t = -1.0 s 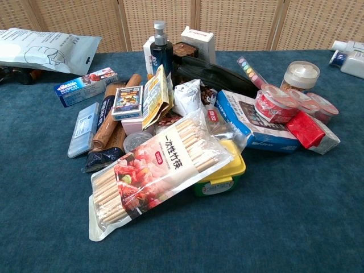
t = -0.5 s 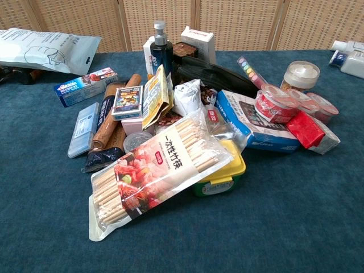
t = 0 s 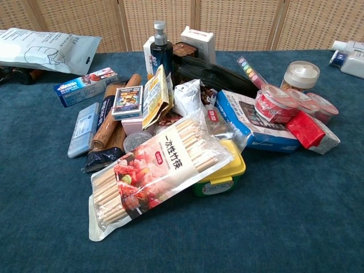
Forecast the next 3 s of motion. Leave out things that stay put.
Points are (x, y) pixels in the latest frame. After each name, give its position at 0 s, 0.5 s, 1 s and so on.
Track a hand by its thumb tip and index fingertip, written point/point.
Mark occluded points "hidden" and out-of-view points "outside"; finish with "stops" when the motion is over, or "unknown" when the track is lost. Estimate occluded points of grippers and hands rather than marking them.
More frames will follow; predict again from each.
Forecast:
blue carton of food storage bags: (86, 87) (86, 87) (86, 87) (86, 87) (87, 86) (89, 79) (85, 45)
large white plastic pouch: (45, 51) (45, 51) (45, 51) (46, 51) (47, 50) (53, 52) (58, 55)
five-fingered robot hand: outside (20, 97)/(2, 52) (56, 103)/(41, 64) (71, 104)/(56, 67) (84, 102)/(70, 68) (87, 92)/(75, 67) (83, 58)/(70, 35)

